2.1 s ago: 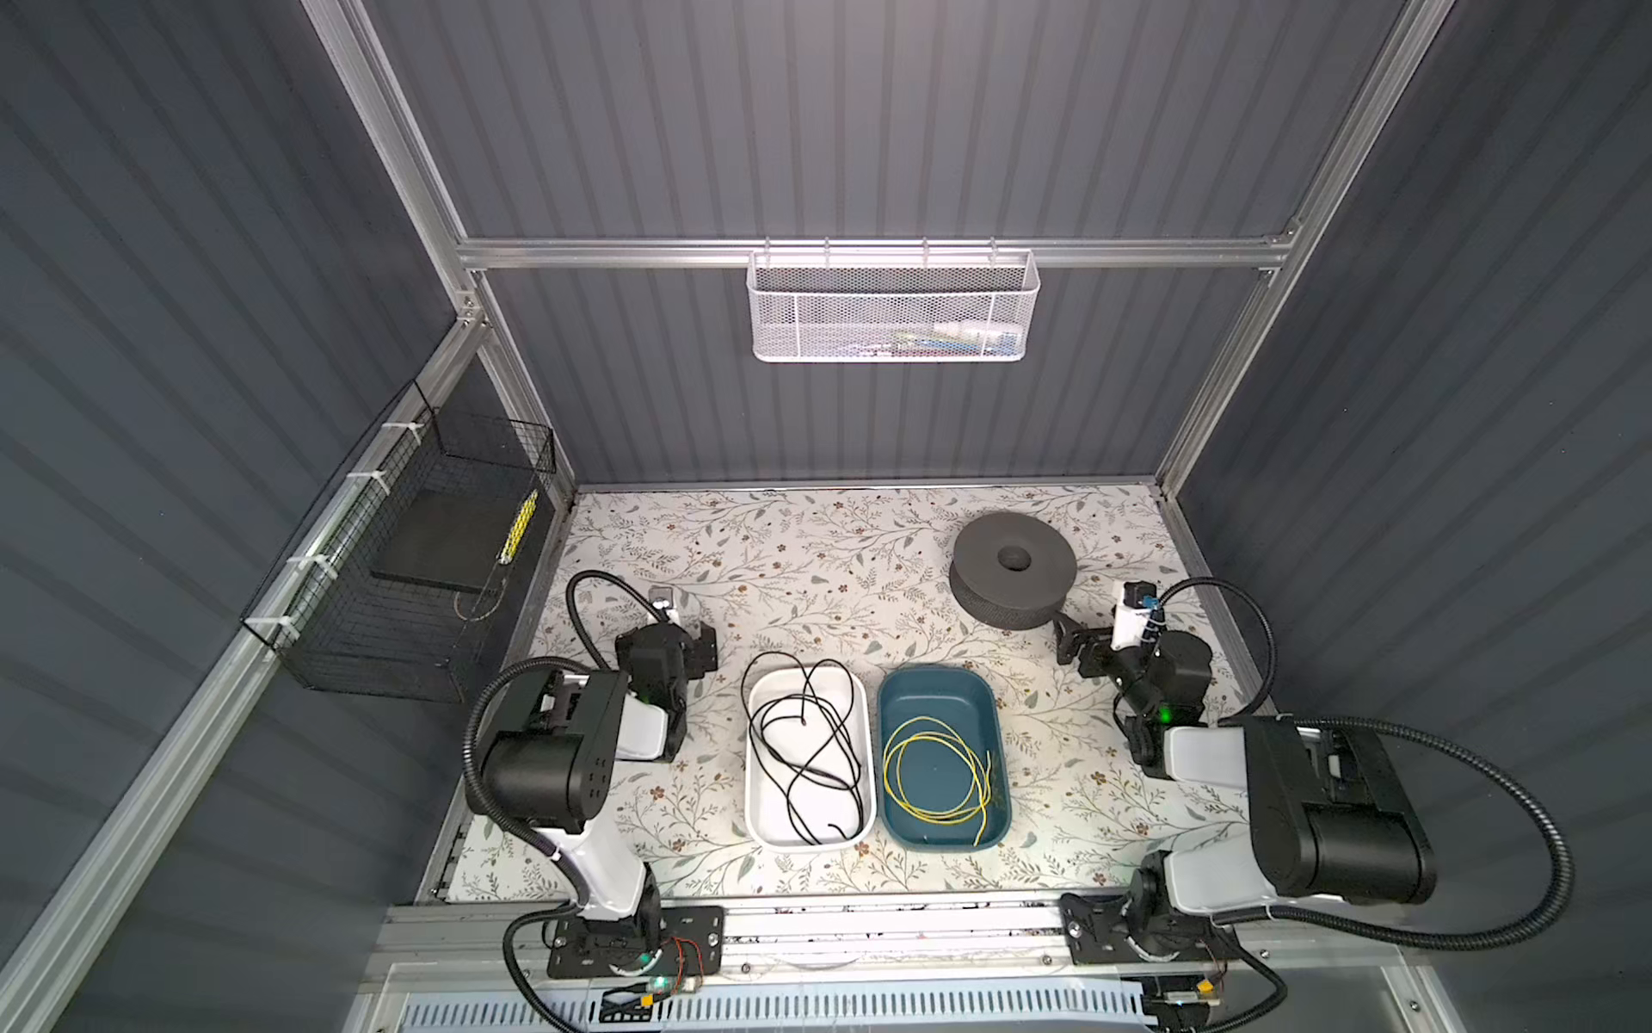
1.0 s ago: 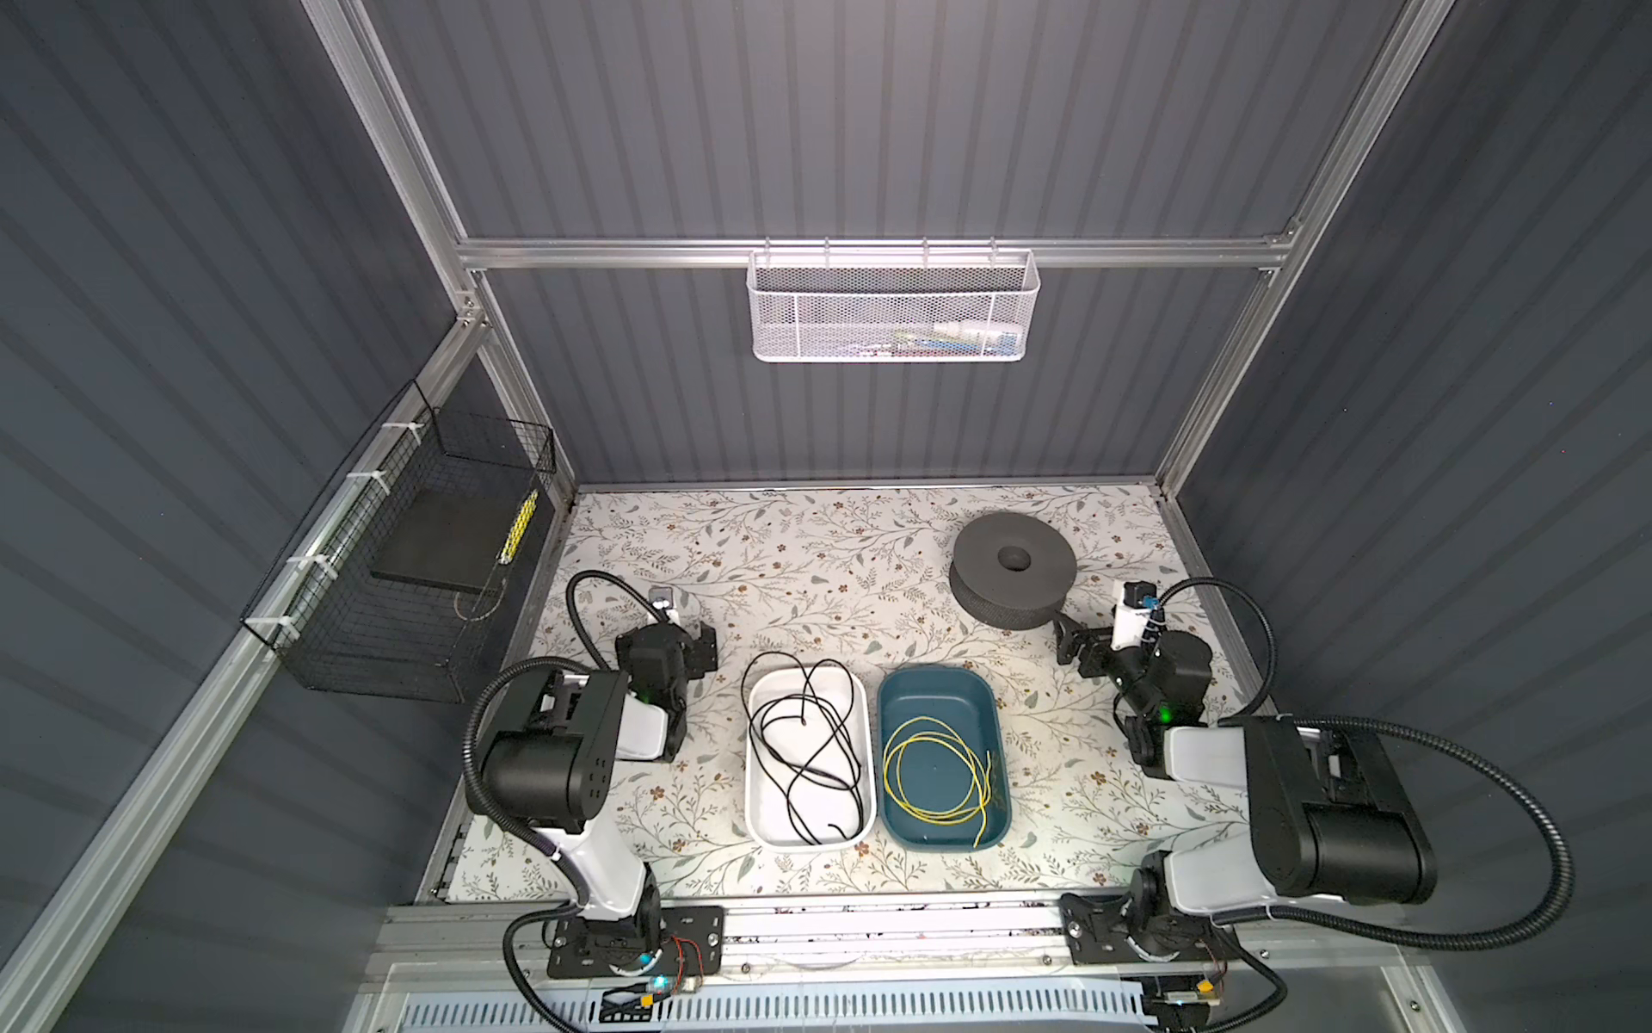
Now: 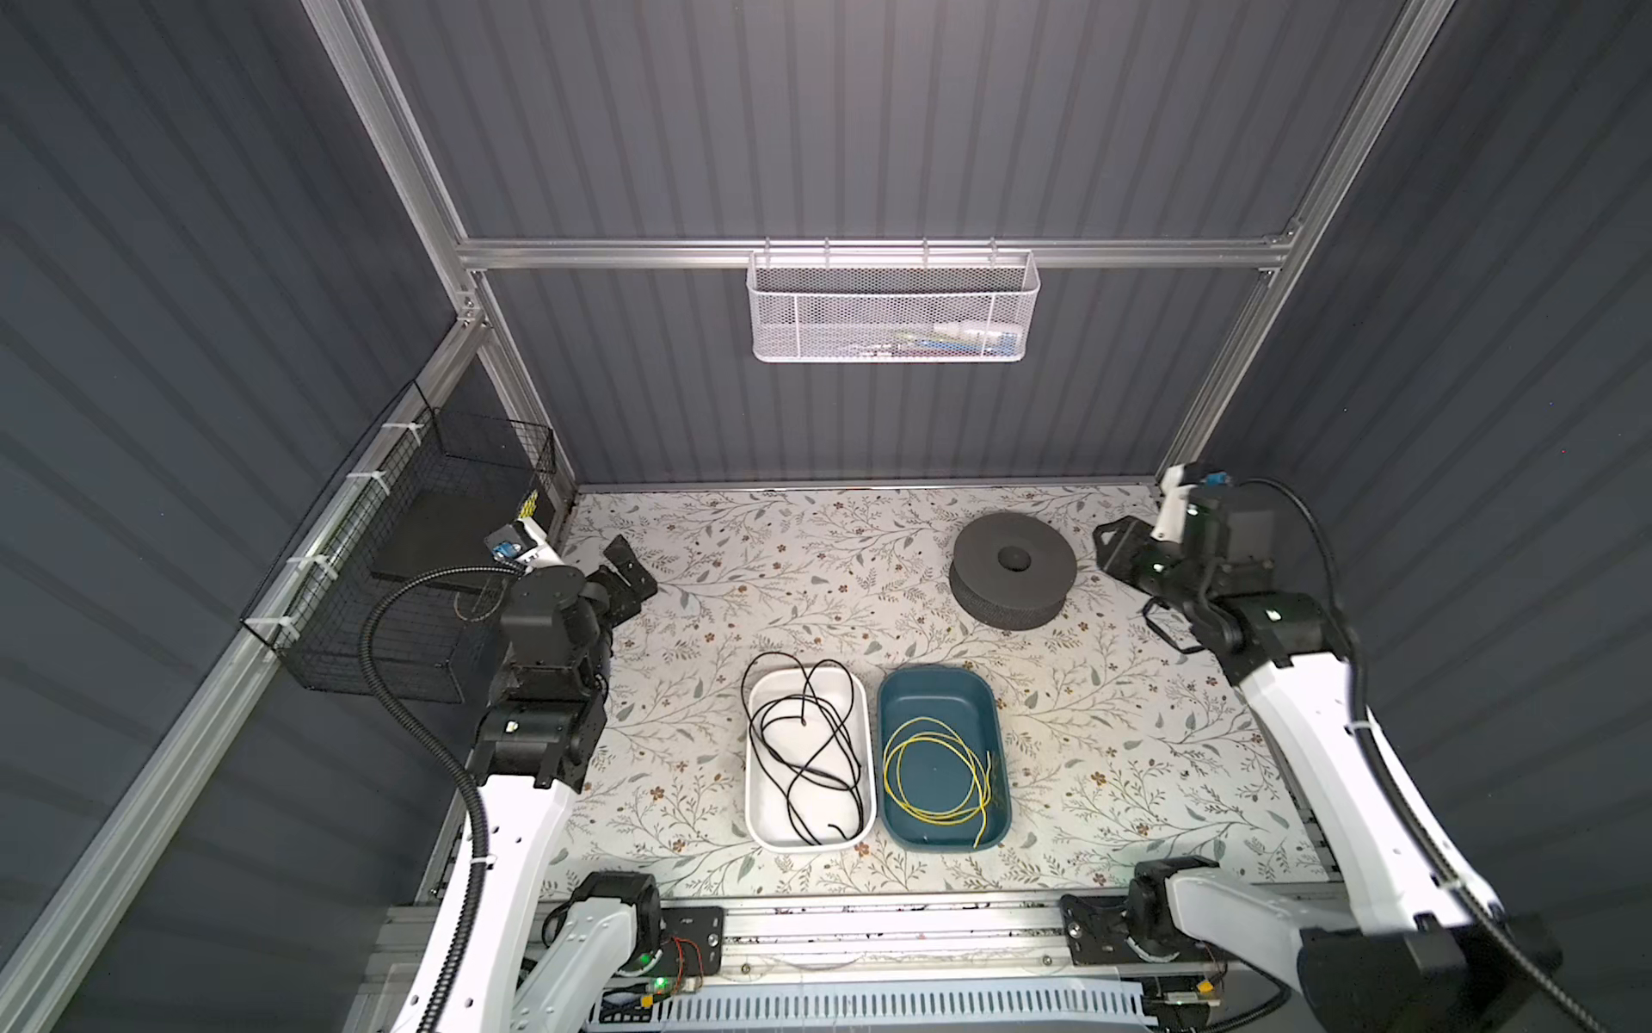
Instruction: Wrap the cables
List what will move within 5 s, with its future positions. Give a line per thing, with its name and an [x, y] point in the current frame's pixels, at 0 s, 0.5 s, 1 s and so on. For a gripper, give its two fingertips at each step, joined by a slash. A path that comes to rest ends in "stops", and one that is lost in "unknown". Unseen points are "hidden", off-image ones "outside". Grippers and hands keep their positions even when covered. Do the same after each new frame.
white plastic tray: [808, 754] [808, 754] [808, 754] [809, 754] [814, 742] [815, 701] [798, 681] [795, 677] [795, 677] [784, 669] [767, 656]
teal plastic tray: [942, 757] [942, 757] [942, 757] [942, 756] [942, 741] [935, 695] [913, 671] [909, 666] [909, 666] [897, 659] [878, 646]
black cable: [803, 741] [803, 741] [803, 741] [804, 740] [808, 727] [808, 688] [793, 666] [790, 661] [790, 661] [780, 654] [764, 643]
yellow cable: [937, 777] [937, 777] [937, 777] [937, 776] [936, 760] [930, 708] [910, 686] [906, 682] [906, 682] [895, 674] [878, 661]
robot's left gripper: [557, 580]/[626, 541] [626, 671]/[682, 635] [650, 680]/[703, 645] [652, 682]/[705, 648] [653, 684]/[706, 650] [658, 676]/[708, 646] [698, 646]/[744, 625] [839, 649]/[881, 645] [846, 686]/[882, 683] [836, 699]/[854, 698] [818, 674]/[825, 674]
robot's right gripper: [1097, 530]/[1117, 540] [897, 663]/[925, 662] [861, 709]/[897, 704] [859, 713]/[882, 710] [867, 702]/[878, 701] [856, 650]/[863, 650] [828, 616]/[850, 616] [943, 560]/[969, 564] [1016, 620]/[1044, 626] stops

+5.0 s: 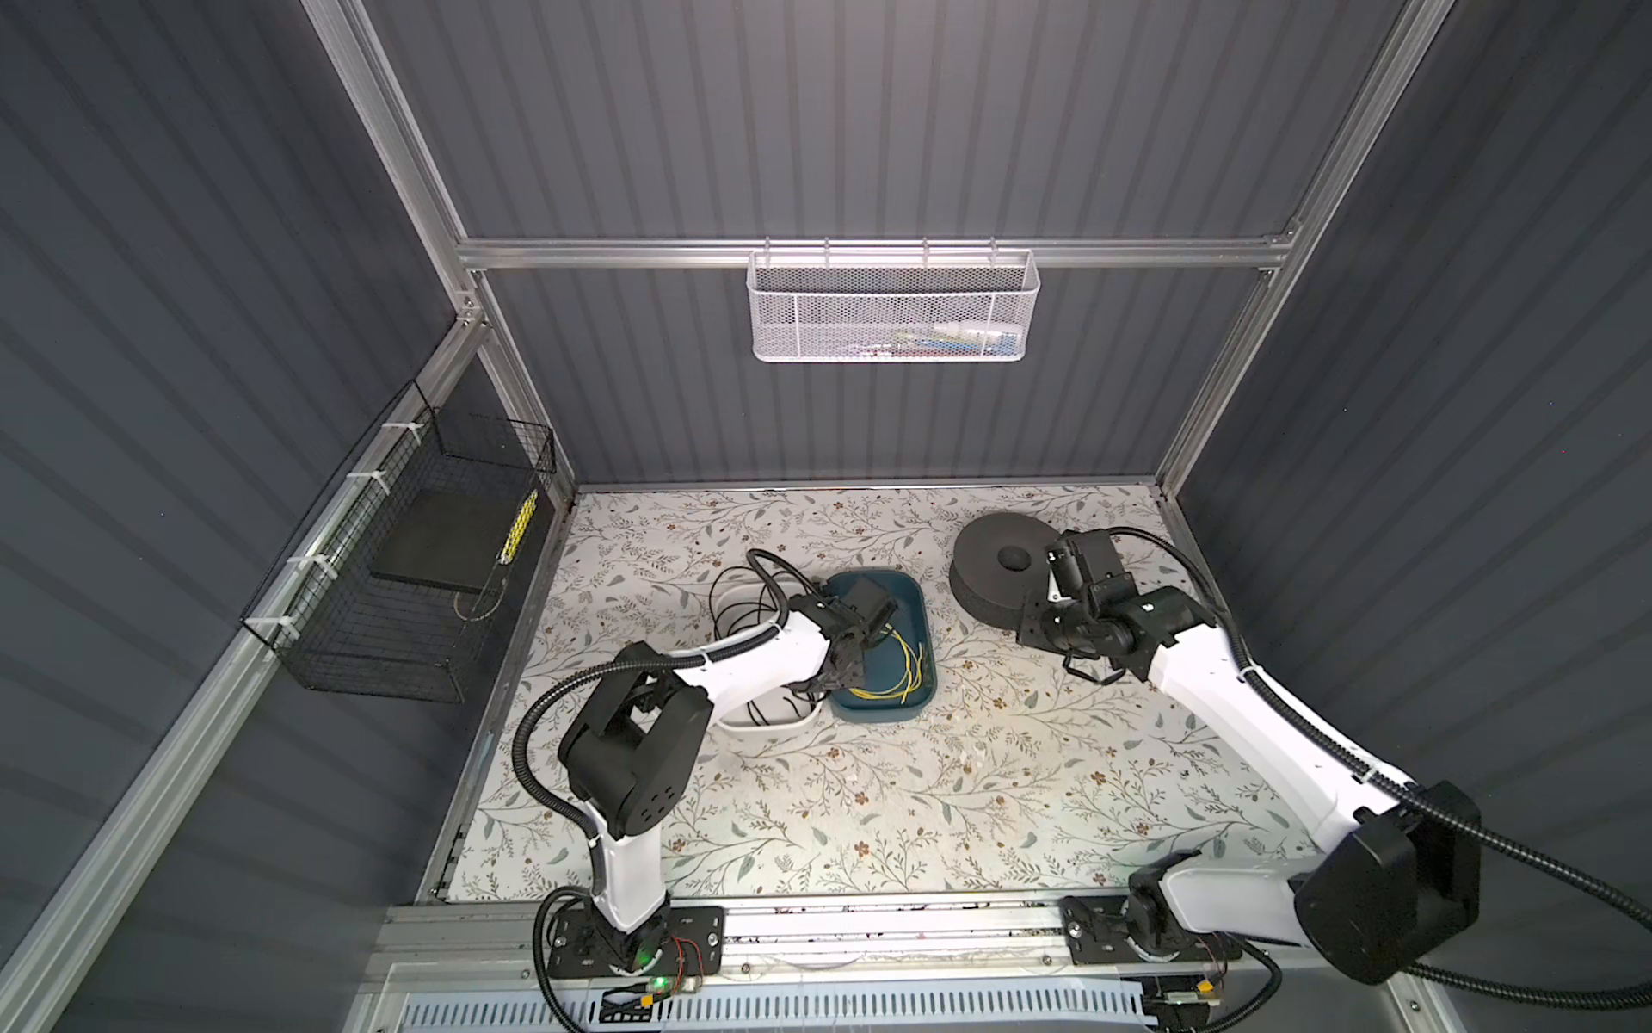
white plastic tray: [767, 656] [733, 560] [725, 535] stops
teal plastic tray: [878, 646] [834, 566] [823, 537] stops
black cable: [764, 643] [733, 547] [728, 527] stops
yellow cable: [878, 661] [831, 576] [821, 547] stops
dark gray round spool: [1012, 568] [1012, 568] [1012, 568] [1012, 568] [1012, 568] [1012, 568] [1009, 563] [1001, 550] [993, 537] [930, 561] [825, 623]
robot's left gripper: [818, 674]/[825, 674] [781, 584]/[788, 584] [772, 554]/[778, 554] [766, 553]/[783, 553] [746, 507]/[786, 505] [718, 565]/[766, 556] [713, 625]/[757, 608] [724, 591]/[765, 577] [719, 576]/[763, 564] [708, 576]/[755, 564] [673, 581]/[725, 562]
robot's right gripper: [1016, 621]/[1043, 627] [1035, 627]/[1062, 634] [1043, 642]/[1070, 650] [1037, 639]/[1066, 648] [1034, 600]/[1062, 617] [1057, 592]/[1070, 619] [1049, 584]/[1053, 605] [1048, 572]/[1048, 581] [1048, 563]/[1047, 564] [989, 554]/[989, 555] [858, 634]/[858, 635]

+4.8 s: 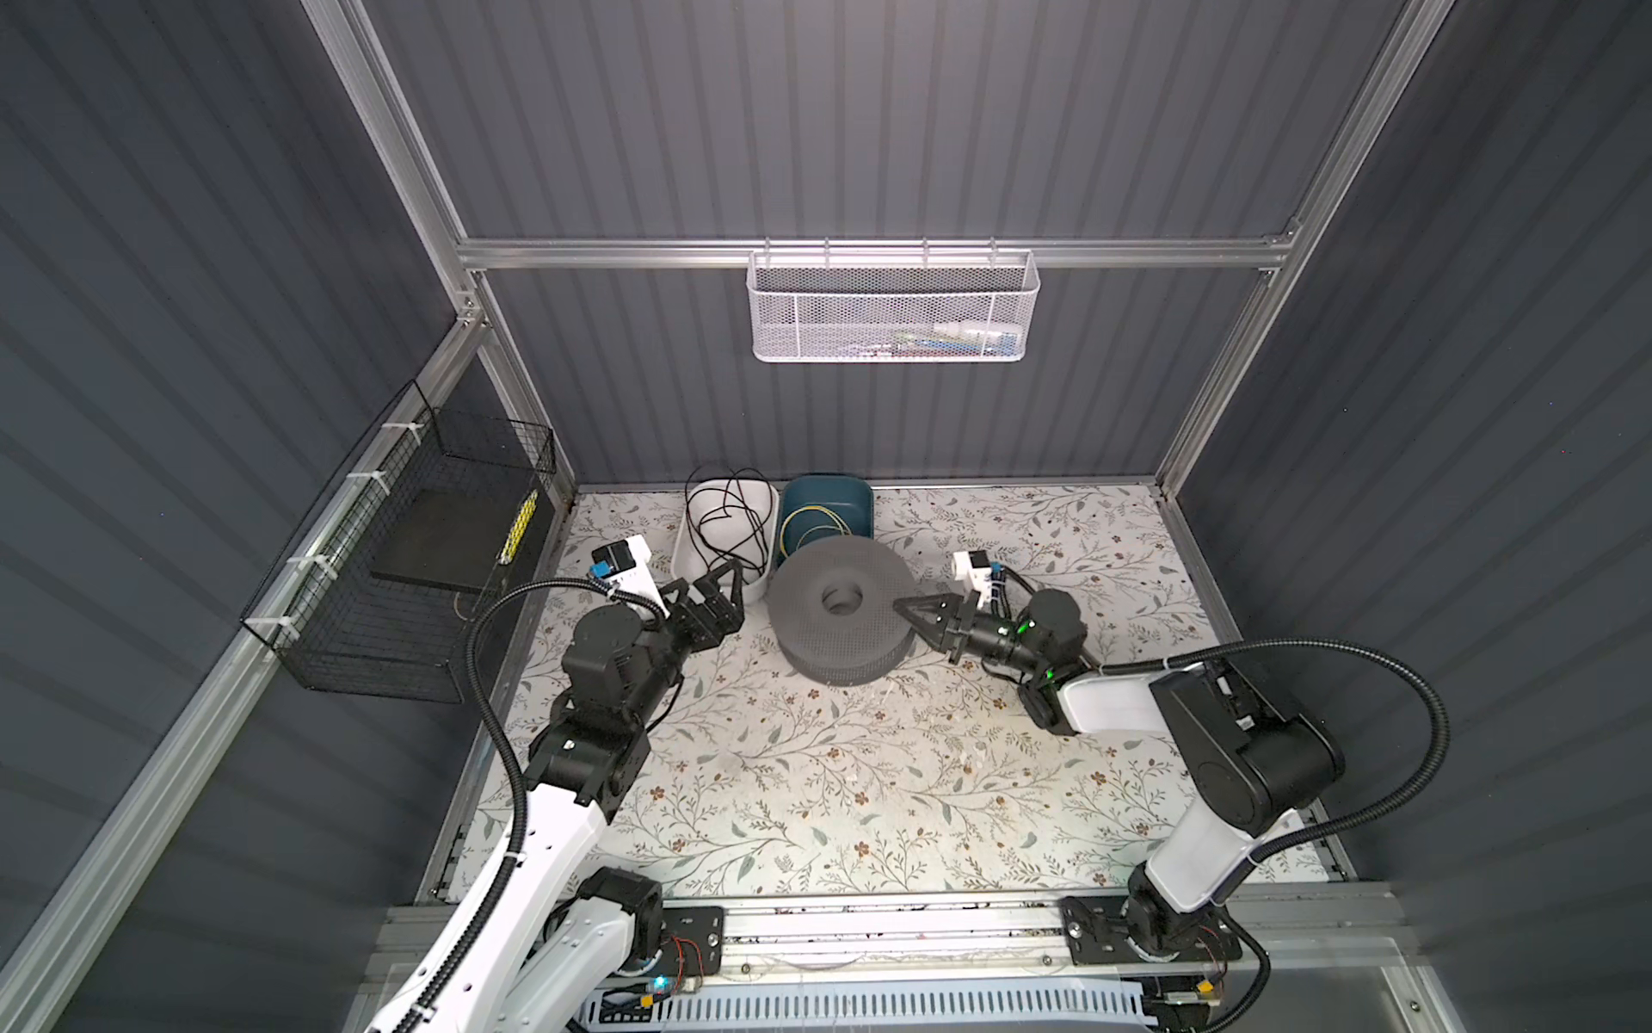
dark gray round spool: [842, 609] [801, 645] [761, 678] [737, 702] stops
robot's left gripper: [687, 580]/[738, 563] [670, 587]/[721, 568] [671, 601]/[721, 579] [677, 602]/[726, 579] [671, 581]/[725, 551] [687, 525]/[744, 513] [688, 500]/[731, 493] [716, 504]/[745, 502] [705, 528]/[743, 525] [707, 549]/[740, 546] [715, 550]/[730, 549]
robot's right gripper: [897, 605]/[896, 606] [832, 649]/[832, 650] [799, 678]/[799, 679] [777, 689]/[785, 702] [820, 684]/[834, 702] [898, 644]/[922, 662] [942, 637]/[970, 656] stops

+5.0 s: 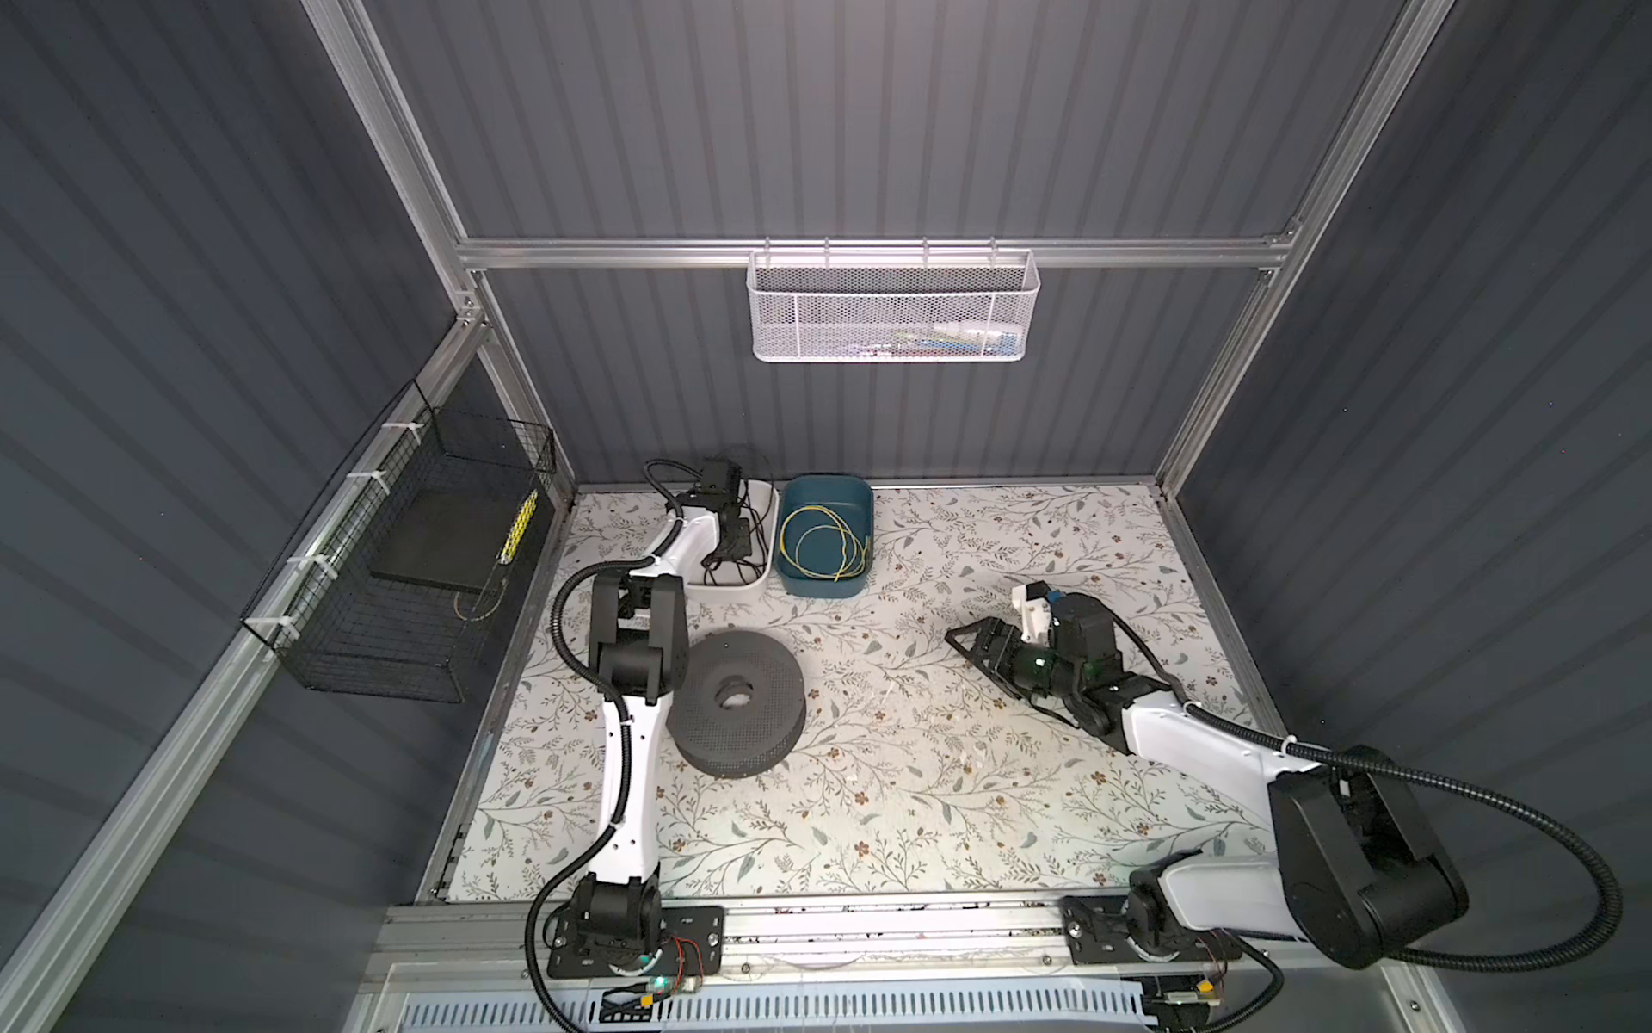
black cable: [731, 527] [728, 520] [771, 486] [820, 448] [870, 411] [984, 611] [986, 689] [981, 695] [978, 692] [976, 688] [984, 650]
robot's left gripper: [715, 550]/[730, 549] [722, 548]/[724, 548] [714, 486]/[716, 485] [730, 381]/[732, 381] [793, 361]/[795, 362] [980, 591]/[982, 592] [924, 577]/[980, 602] [826, 621]/[881, 634] stops
robot's right gripper: [948, 637]/[973, 659] [957, 632]/[980, 654] [961, 627]/[984, 648] [968, 623]/[991, 642] [1004, 613]/[1028, 633] [1125, 611]/[1164, 651] [1095, 620]/[1126, 656] [982, 658]/[1002, 674] [948, 674]/[963, 702] [949, 675]/[949, 676] [993, 515]/[993, 516]

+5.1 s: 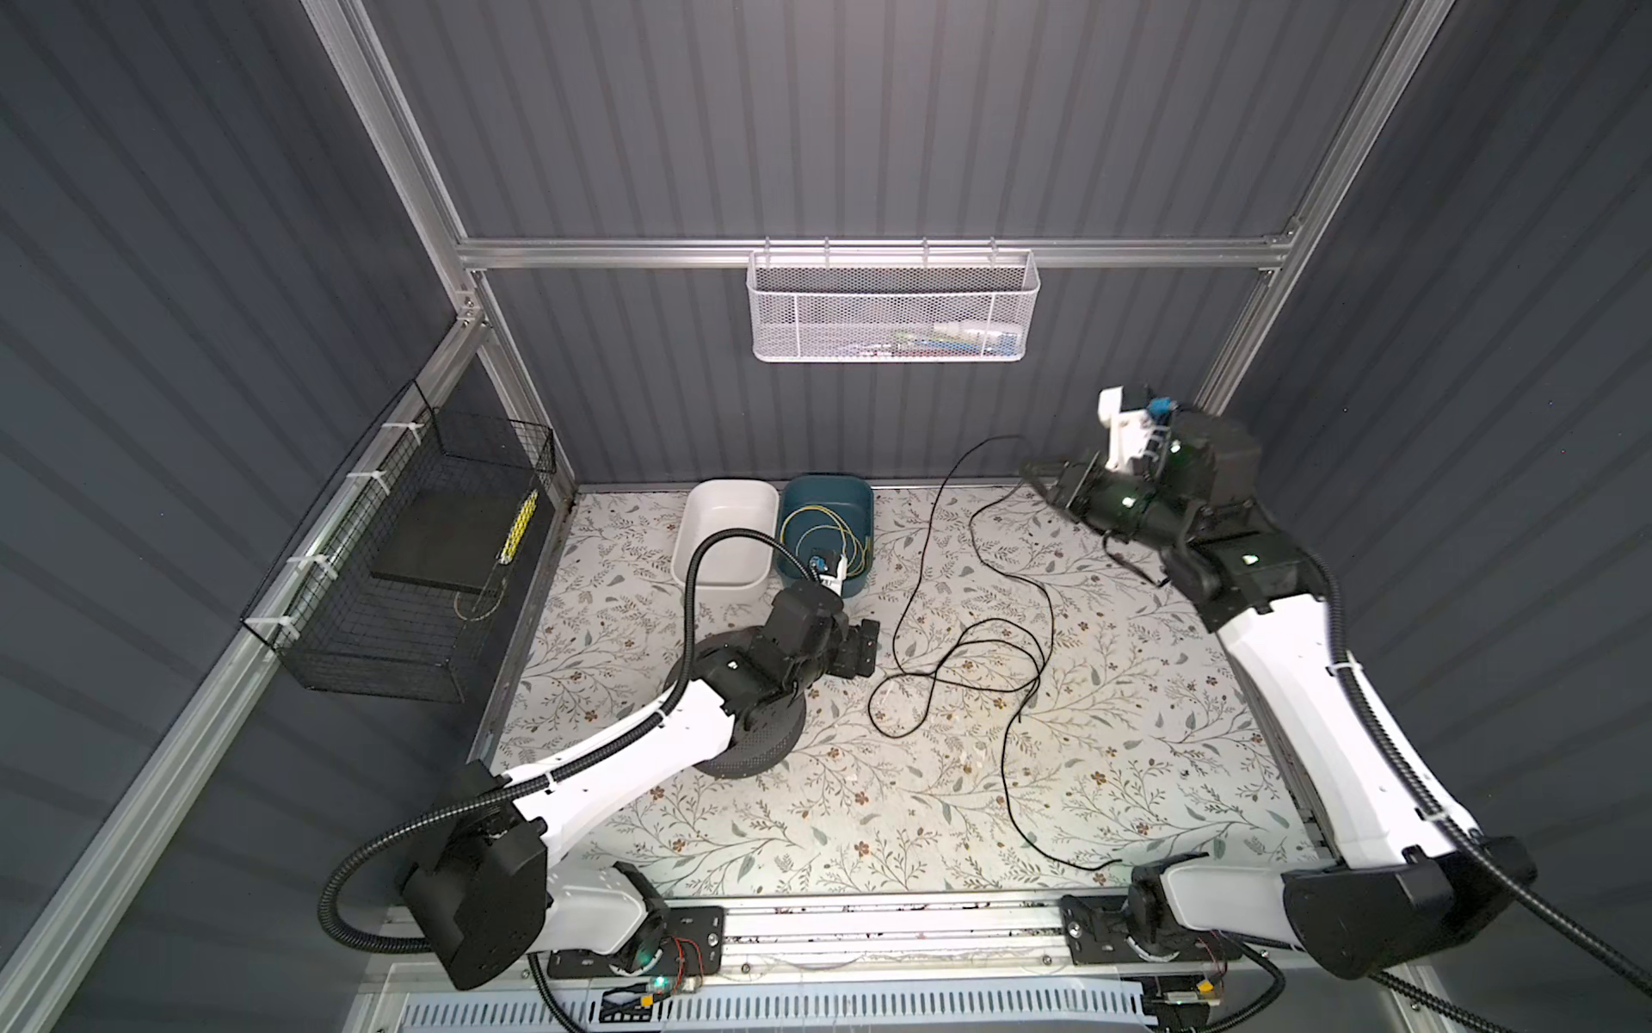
black cable: [986, 640] [1001, 604] [1006, 608] [1017, 593] [1011, 593] [987, 620] [962, 637] [954, 649] stops
robot's left gripper: [820, 615]/[878, 628] [891, 598]/[944, 617] [925, 594]/[927, 594] [915, 509]/[916, 510] [904, 449]/[906, 450] [869, 563]/[870, 564] [847, 575]/[848, 576] [834, 561]/[836, 561] [828, 537]/[829, 537] [820, 555]/[821, 555] [814, 576]/[815, 576]
robot's right gripper: [1018, 467]/[1019, 468] [1069, 434]/[1070, 435] [1114, 508]/[1115, 509] [1191, 510]/[1193, 511] [1187, 489]/[1188, 490] [1115, 438]/[1118, 440] [1050, 533]/[1090, 552] [1020, 671]/[1041, 678] [992, 680]/[1013, 685] [996, 679]/[1006, 681] [1006, 659]/[1007, 659]

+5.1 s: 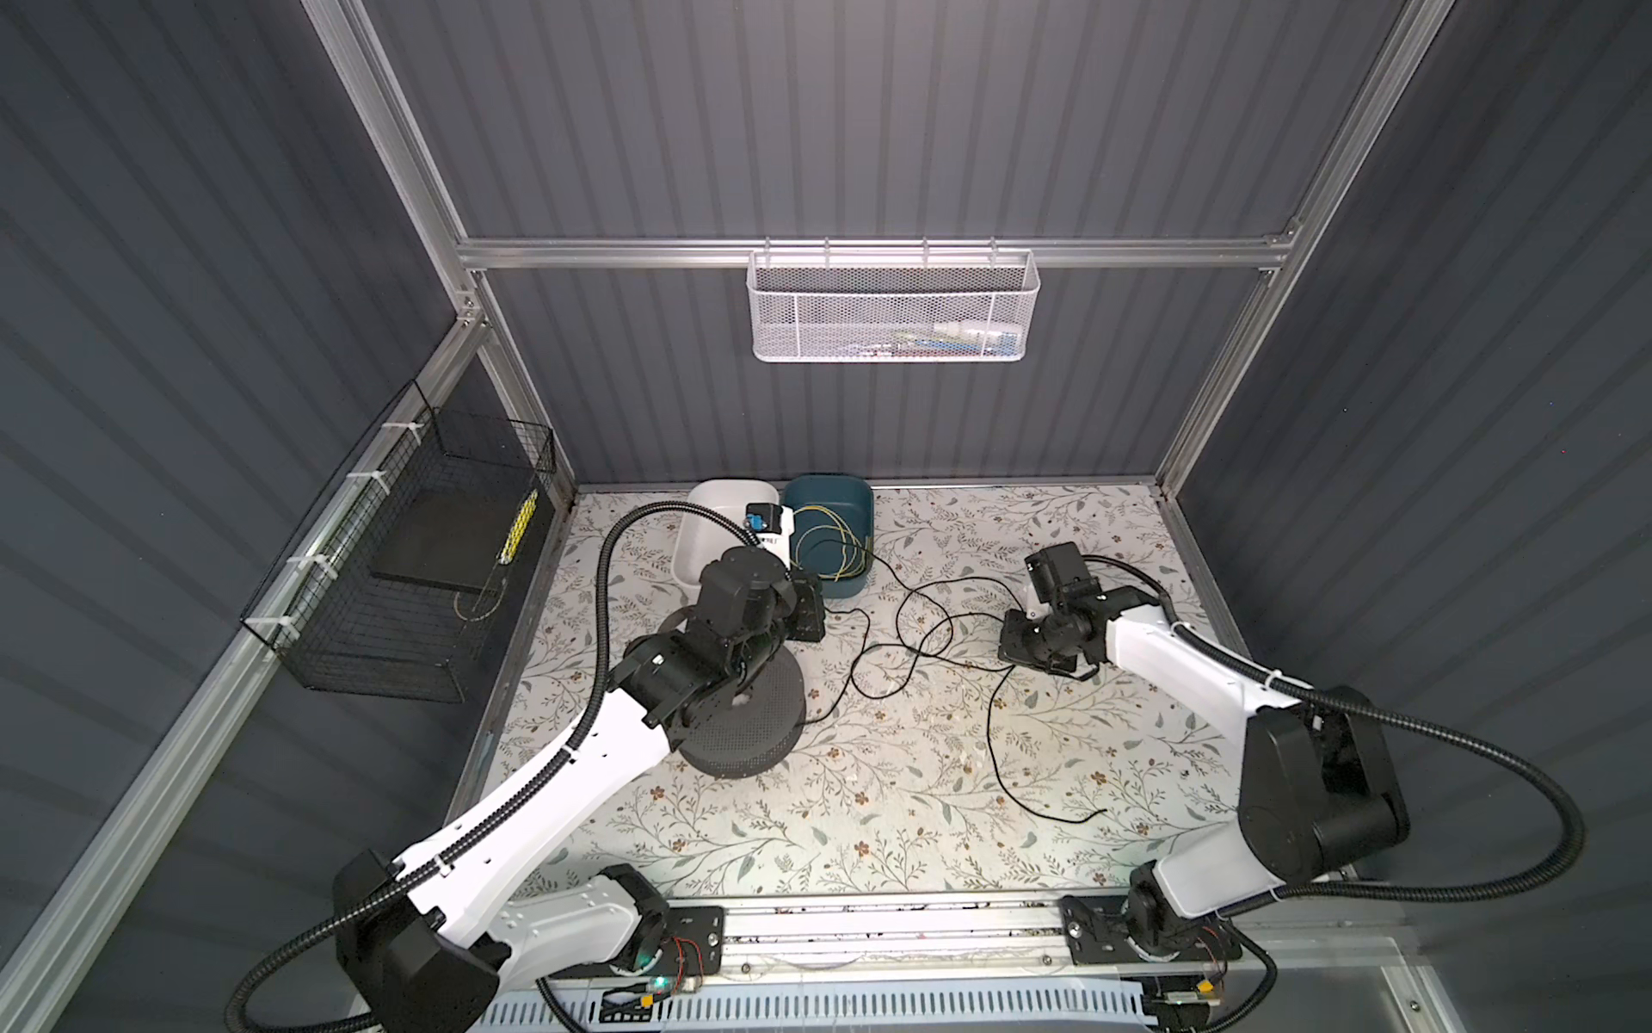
black cable: [942, 651] [942, 651] [945, 650] [955, 639] [979, 593] stops
robot's left gripper: [813, 575]/[815, 575] [812, 573]/[813, 573] [812, 572]/[814, 572] [812, 572]/[813, 572] [811, 555]/[812, 555] [794, 543]/[796, 543] [807, 558]/[809, 558] [826, 561]/[828, 561] [868, 571]/[869, 572] [894, 560]/[896, 561] [902, 568]/[903, 568]
robot's right gripper: [1010, 652]/[1010, 652] [1007, 653]/[1017, 656] [1001, 675]/[1011, 678] [1018, 664]/[1019, 665] [1131, 518]/[1132, 519] [1195, 506]/[1196, 507] [1099, 521]/[1128, 540] [1033, 569]/[1057, 583] [948, 547]/[964, 564] [911, 610]/[932, 607] [899, 624]/[914, 617]

